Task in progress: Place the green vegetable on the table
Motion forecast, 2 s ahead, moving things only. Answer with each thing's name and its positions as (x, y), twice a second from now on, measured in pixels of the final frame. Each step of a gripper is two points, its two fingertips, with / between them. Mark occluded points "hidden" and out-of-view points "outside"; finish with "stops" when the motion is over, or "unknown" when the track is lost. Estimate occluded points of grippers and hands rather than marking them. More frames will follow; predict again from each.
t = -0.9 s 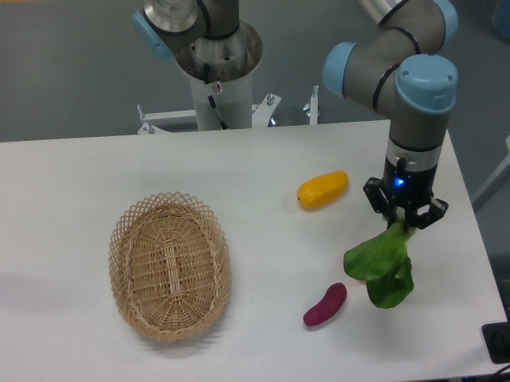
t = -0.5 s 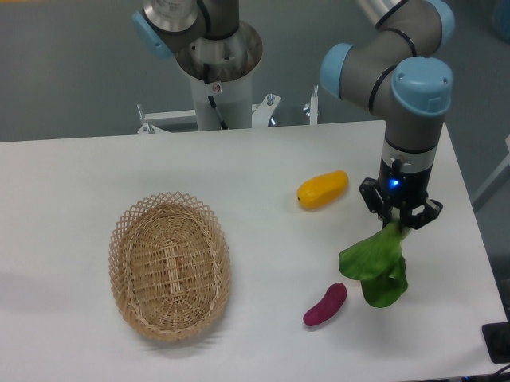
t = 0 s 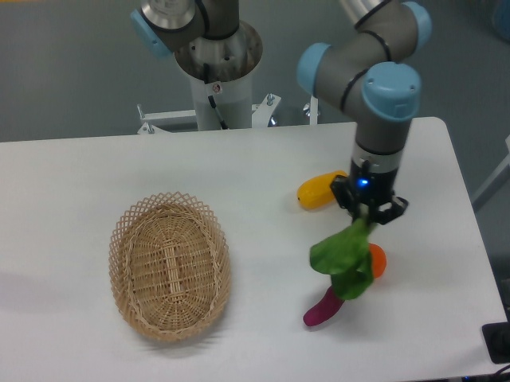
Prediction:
green leafy vegetable: (344, 258) (291, 255) (277, 261) (278, 266) (279, 269)
gripper: (369, 228)/(355, 222) (314, 227)/(301, 221) (304, 235)/(292, 229) (307, 242)/(280, 225) (326, 247)/(288, 227)

